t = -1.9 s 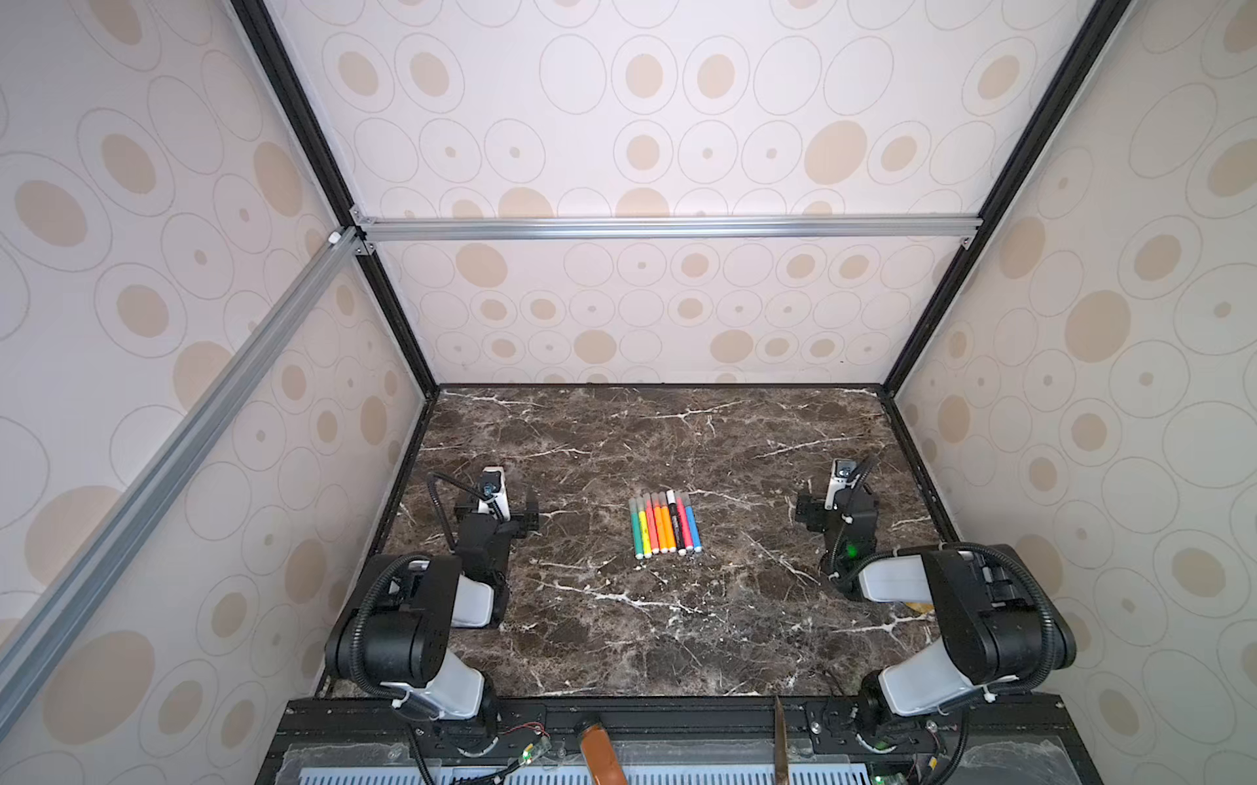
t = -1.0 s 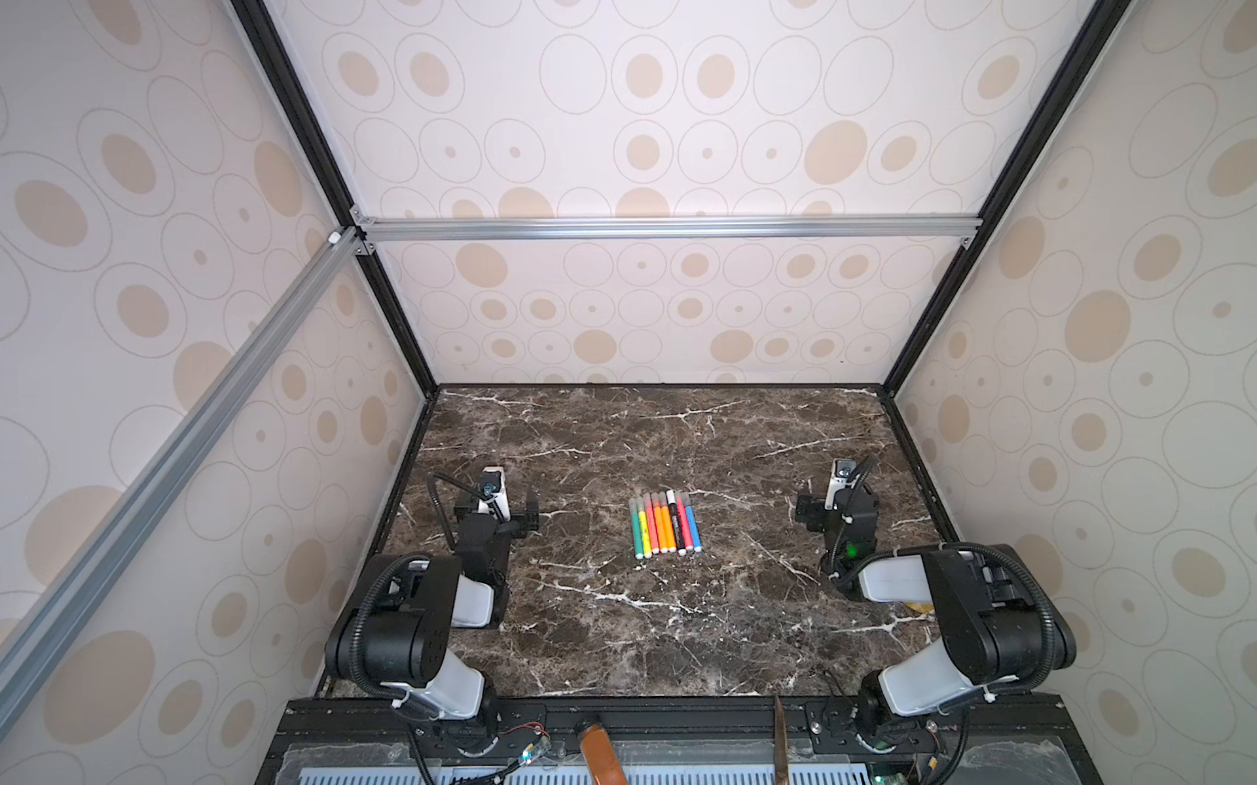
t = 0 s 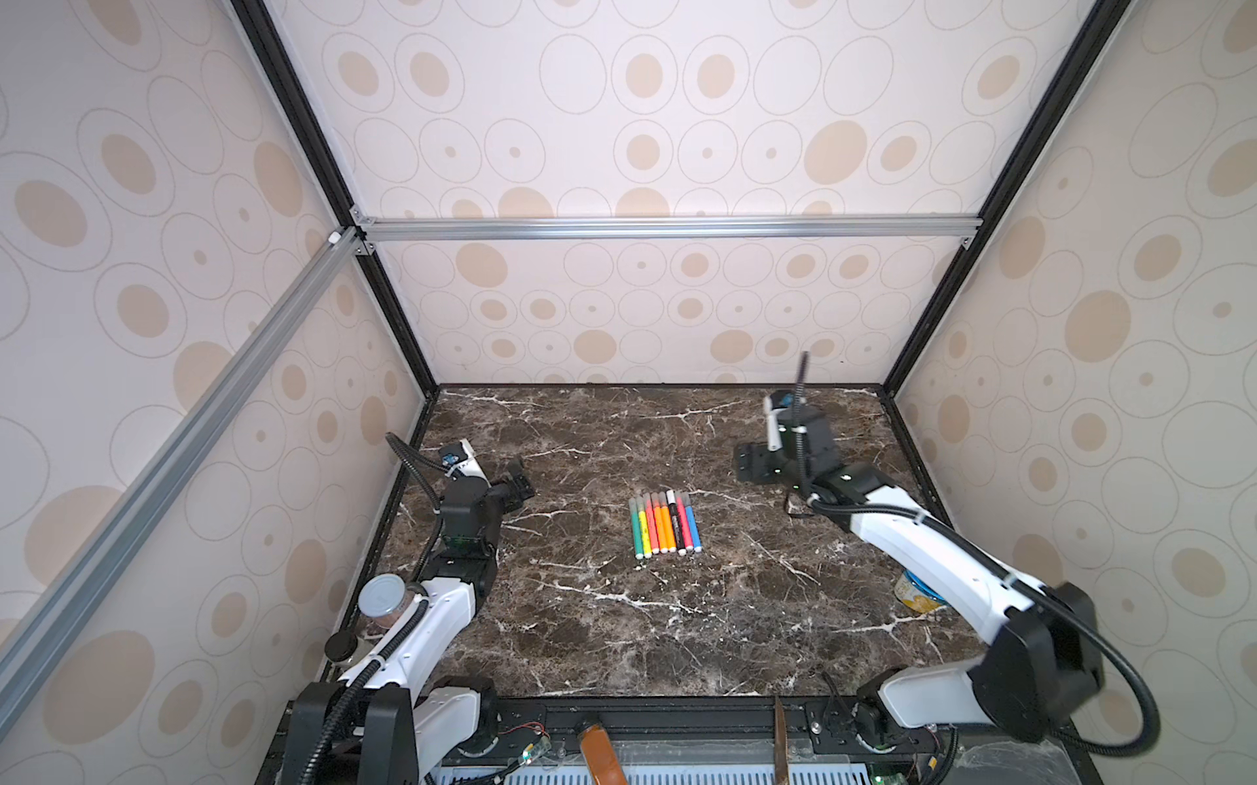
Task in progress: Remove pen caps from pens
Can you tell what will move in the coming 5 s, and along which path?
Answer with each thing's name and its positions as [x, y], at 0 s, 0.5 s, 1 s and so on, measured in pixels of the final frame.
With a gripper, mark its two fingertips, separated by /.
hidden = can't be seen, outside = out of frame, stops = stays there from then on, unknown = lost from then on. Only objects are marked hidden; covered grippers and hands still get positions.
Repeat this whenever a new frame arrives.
robot's left gripper: [472, 476]/[519, 457] [506, 489]/[551, 476] [509, 489]/[555, 476] [509, 493]/[555, 479] [510, 492]/[555, 479] [530, 487]/[572, 476] [610, 479]/[638, 477] [661, 486]/[677, 485] [680, 484]/[692, 484] stops
robot's right gripper: [738, 449]/[784, 447] [693, 504]/[724, 496] [691, 520]/[714, 514] [690, 523]/[710, 518] [694, 528]/[707, 524] [703, 534]/[709, 533] [707, 515]/[712, 511] [694, 519]/[699, 516] stops

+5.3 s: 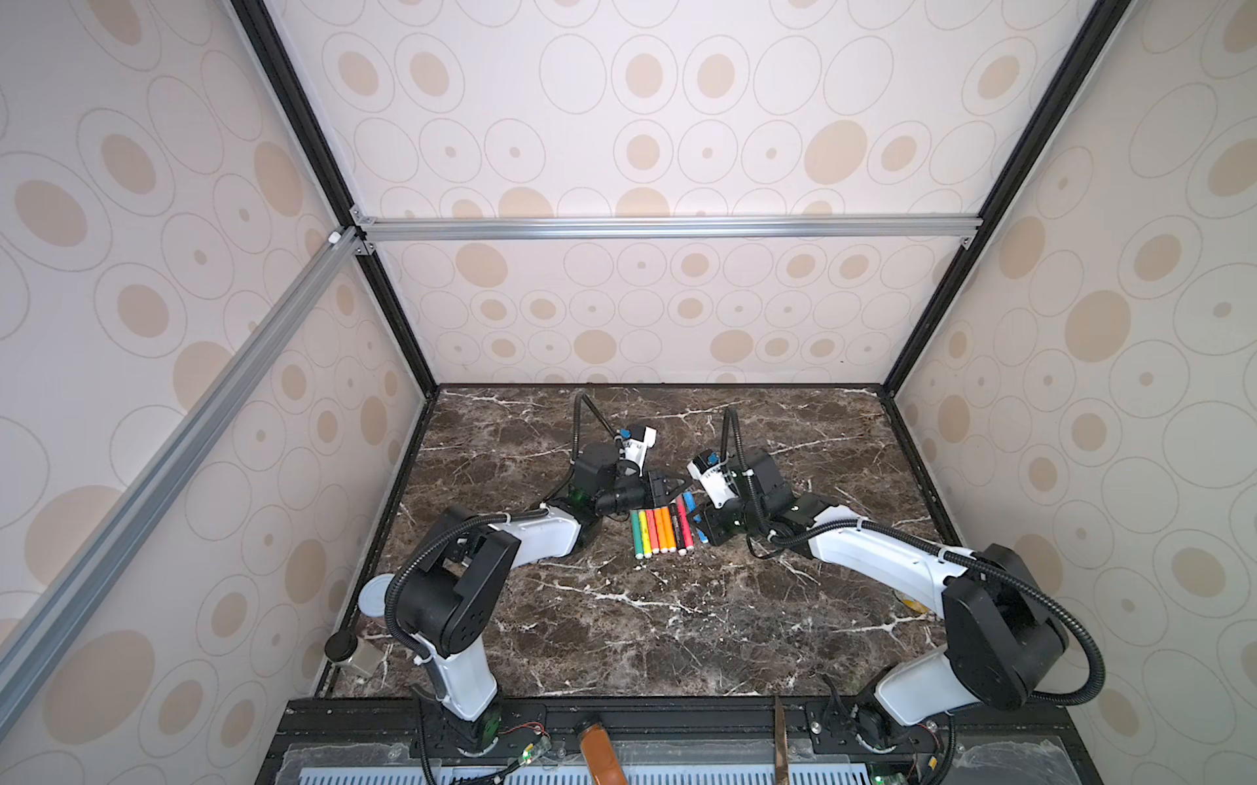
blue pen: [695, 512] [705, 505] [715, 498] [697, 481] [685, 461] [676, 447] [679, 470] [685, 475] [685, 477] [703, 481] [711, 511]
translucent blue pen cap: [683, 485] [693, 478] [703, 471] [687, 451] [670, 432] [659, 416] [664, 442] [674, 449] [676, 451] [690, 454] [662, 407]
robot's left gripper: [689, 483]/[693, 482] [691, 479]/[695, 479] [701, 467]/[705, 466] [685, 449]/[689, 447] [672, 435]/[676, 434] [661, 415]/[665, 414] [671, 440]/[675, 440] [677, 445]/[680, 445] [678, 447]/[681, 447] [689, 457]/[692, 457] [681, 416]/[685, 415]
robot's right gripper: [689, 518]/[694, 514] [699, 522]/[705, 519] [712, 513]/[718, 510] [696, 498]/[703, 495] [683, 512]/[695, 505] [684, 527]/[709, 512] [677, 497]/[701, 478] [669, 492]/[683, 481] [672, 488]/[677, 484] [695, 502]/[700, 498] [705, 517]/[710, 513]

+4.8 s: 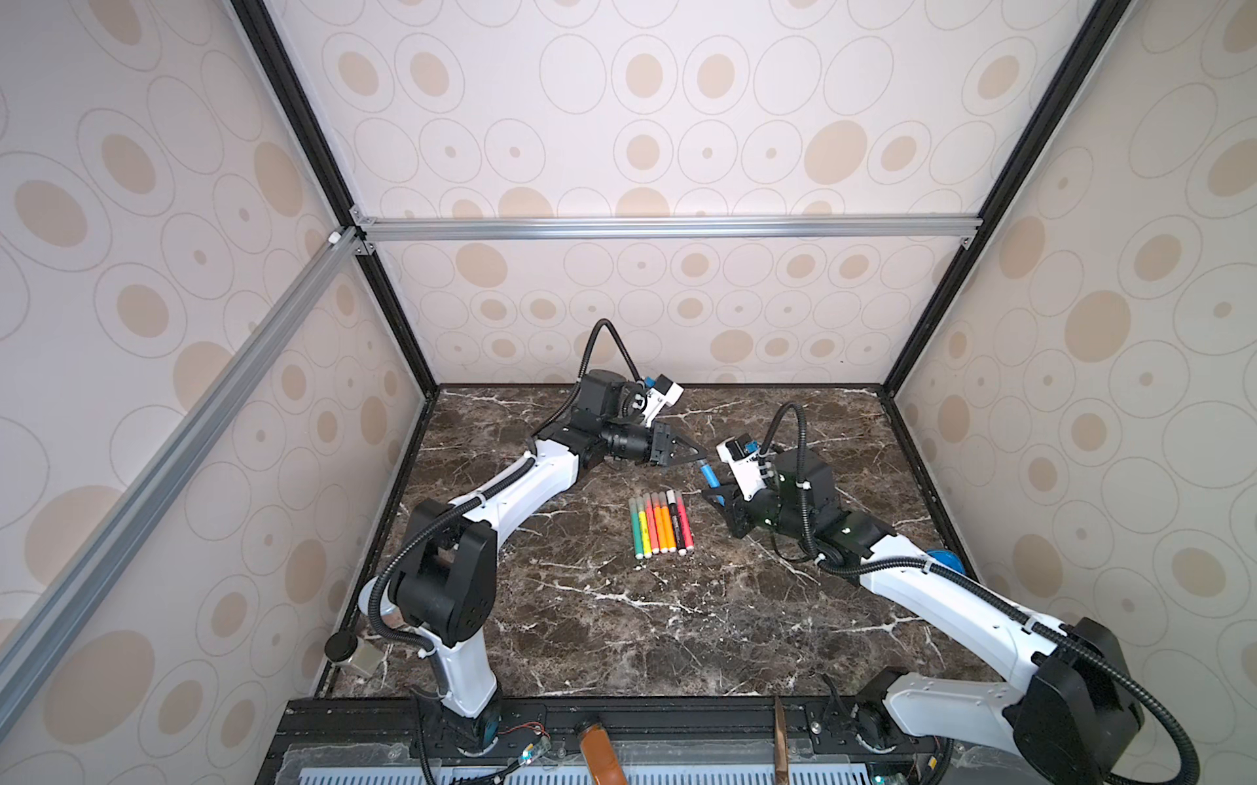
blue pen: [713, 483] [709, 553] [742, 514] [746, 519] [748, 526] stops
translucent blue pen cap: [699, 455] [607, 334] hidden hidden hidden hidden [595, 463] [595, 465] [595, 465] [595, 465] hidden
robot's left gripper: [696, 449]/[699, 448] [608, 335]/[612, 333] [594, 430]/[599, 429] [587, 458]/[592, 457] [590, 466]/[595, 465] [593, 468]/[598, 466] [590, 464]/[600, 461] [584, 465]/[595, 462] [562, 437]/[584, 433] [549, 450]/[589, 439] [562, 449]/[593, 441]
robot's right gripper: [704, 496]/[710, 492] [708, 567]/[712, 563] [737, 526]/[744, 524] [741, 525]/[747, 523] [738, 526]/[753, 522] [738, 525]/[751, 521] [731, 511]/[746, 506] [694, 504]/[710, 499] [685, 518]/[701, 513] [681, 528]/[696, 523] [688, 528]/[693, 526]

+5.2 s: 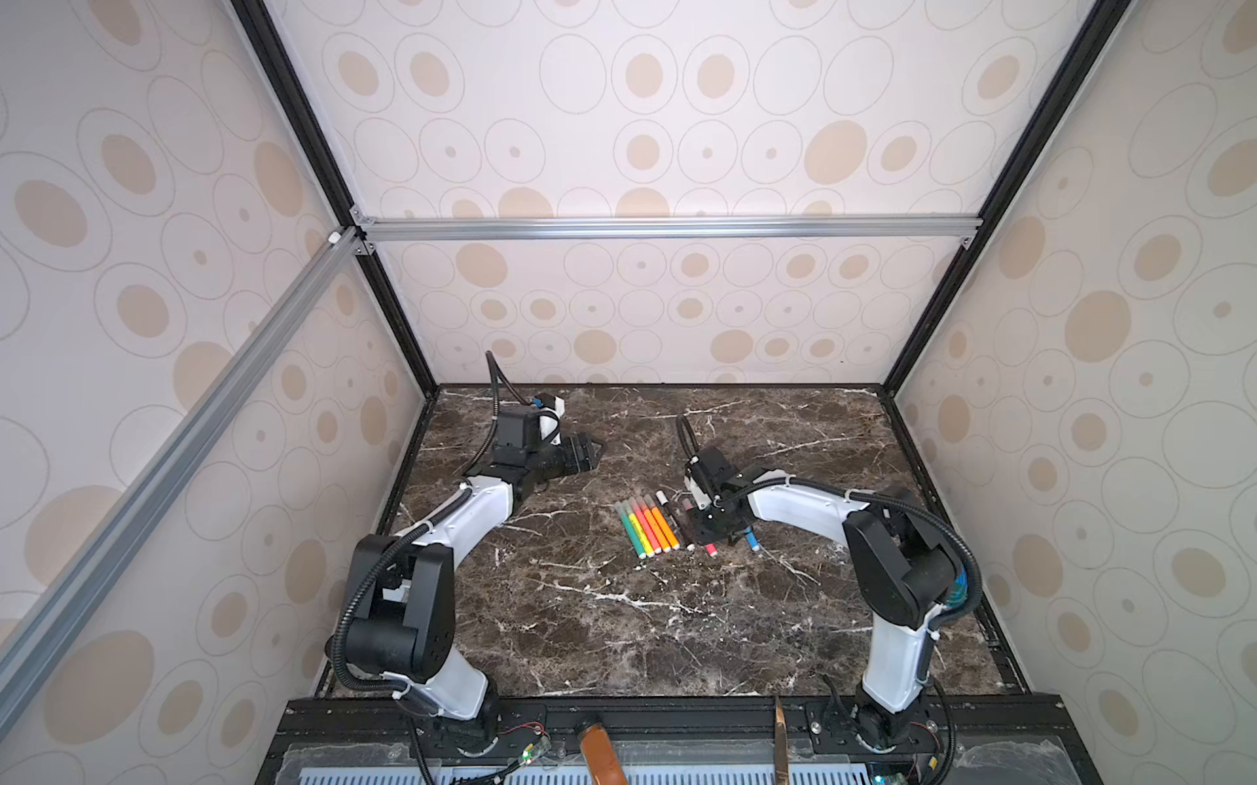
red pen: [699, 526] [706, 504] [701, 500] [701, 500] [701, 500] [702, 498] [704, 499] [711, 495] [721, 496] [723, 552] [724, 533]
translucent pink pen cap: [685, 500] [692, 474] [687, 470] [688, 471] [689, 469] [693, 469] [698, 471] [705, 467] [702, 442] [634, 343] hidden
robot's left gripper: [577, 453]/[607, 446] [650, 480]/[671, 480] [680, 482]/[695, 481] [689, 472]/[698, 471] [695, 468]/[701, 467] [701, 466]/[705, 465] [702, 466]/[706, 466] [712, 466]/[715, 465] [708, 430]/[712, 429] [631, 352]/[637, 352] [572, 430]/[578, 430]
robot's right gripper: [700, 534]/[706, 532] [706, 506]/[712, 504] [698, 504]/[704, 502] [697, 502]/[702, 499] [697, 504]/[702, 501] [690, 503]/[704, 496] [691, 501]/[696, 499] [704, 508]/[710, 506] [711, 522]/[718, 520] [722, 565]/[729, 562] [719, 538]/[725, 536]

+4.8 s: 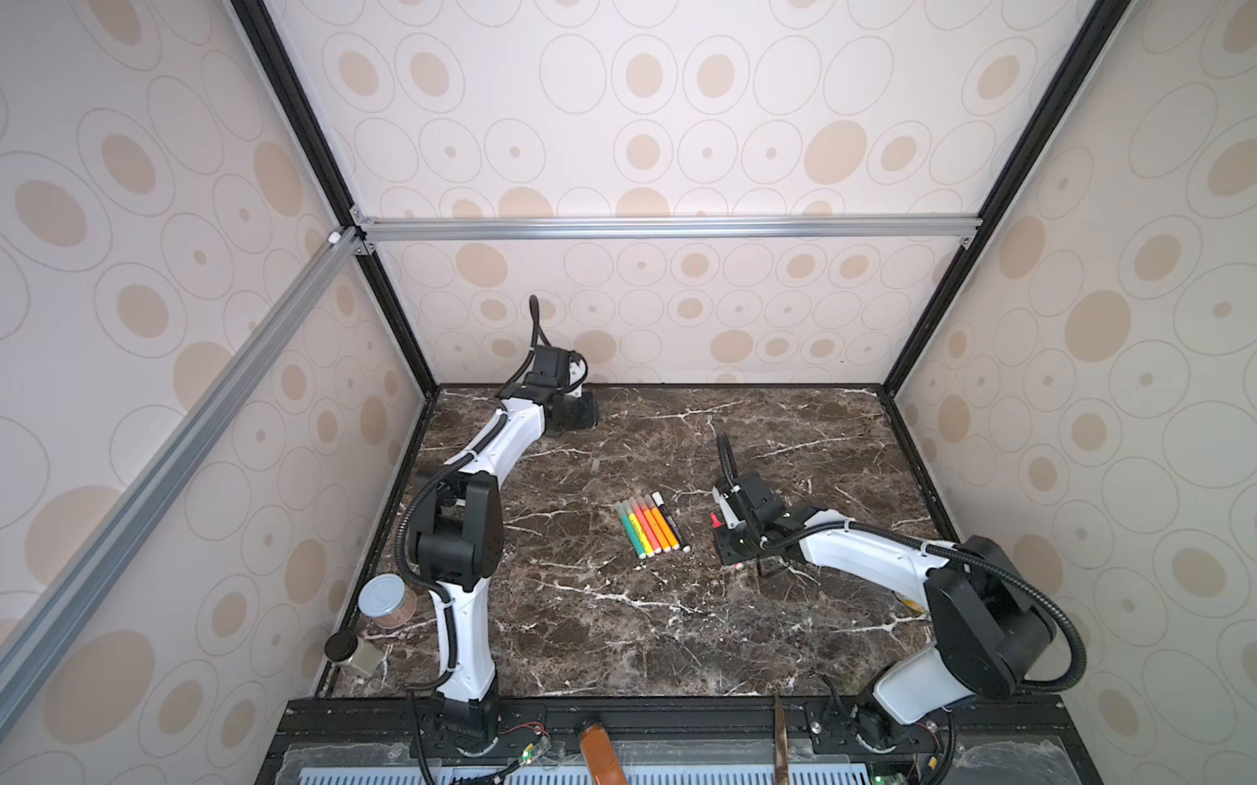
black pen: [672, 522] [672, 522] [672, 522] [672, 522] [672, 522] [672, 522] [672, 522] [674, 522] [682, 516] [692, 502] [690, 500]
white pen cap: [656, 498] [656, 498] [656, 498] [656, 498] [656, 498] [656, 498] [656, 498] [658, 498] [665, 488] [676, 471] [674, 469]
robot's left gripper: [591, 415]/[597, 414] [561, 443]/[567, 442] [565, 454]/[571, 453] [570, 465]/[575, 465] [578, 471]/[583, 471] [581, 469]/[589, 468] [583, 468]/[592, 467] [575, 434]/[586, 433] [574, 445]/[586, 443] [640, 480]/[650, 479] [667, 478]/[676, 477]
robot's right gripper: [720, 545]/[727, 544] [723, 538]/[729, 536] [726, 539]/[738, 535] [734, 534]/[745, 530] [717, 516]/[732, 512] [678, 517]/[692, 512] [671, 524]/[686, 519] [669, 528]/[682, 523] [674, 527]/[680, 525] [691, 507]/[697, 505] [688, 508]/[694, 505]

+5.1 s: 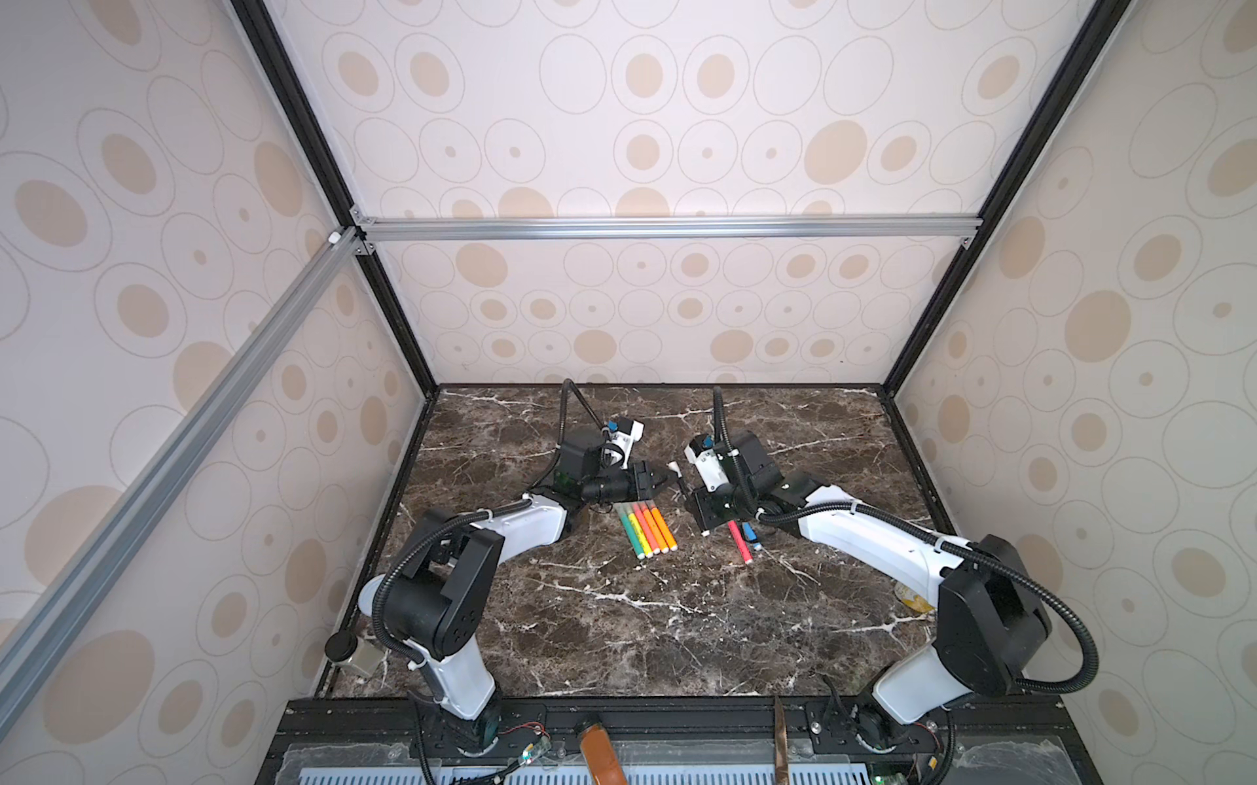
black pen: [689, 500] [687, 502] [687, 502] [689, 500] [696, 493] [702, 486] [703, 527] [715, 533] [720, 539] [725, 541] [728, 545]
white pen cap: [674, 469] [670, 469] [674, 467] [678, 465] [687, 460] [695, 454] [673, 389] [629, 394] hidden hidden hidden
robot's left gripper: [669, 478]/[678, 477] [676, 470]/[684, 469] [684, 464]/[688, 464] [688, 461]/[692, 460] [688, 458]/[692, 457] [700, 449]/[704, 448] [654, 336]/[659, 335] [629, 350]/[635, 349] [567, 418]/[573, 417] [555, 470]/[561, 469] [557, 481]/[562, 480]
robot's right gripper: [687, 505]/[693, 503] [683, 504]/[688, 502] [680, 506]/[689, 502] [679, 502]/[684, 500] [682, 504]/[688, 502] [695, 497]/[701, 496] [705, 564]/[711, 562] [716, 552]/[722, 551] [715, 542]/[721, 540] [722, 549]/[728, 547] [720, 548]/[736, 542]

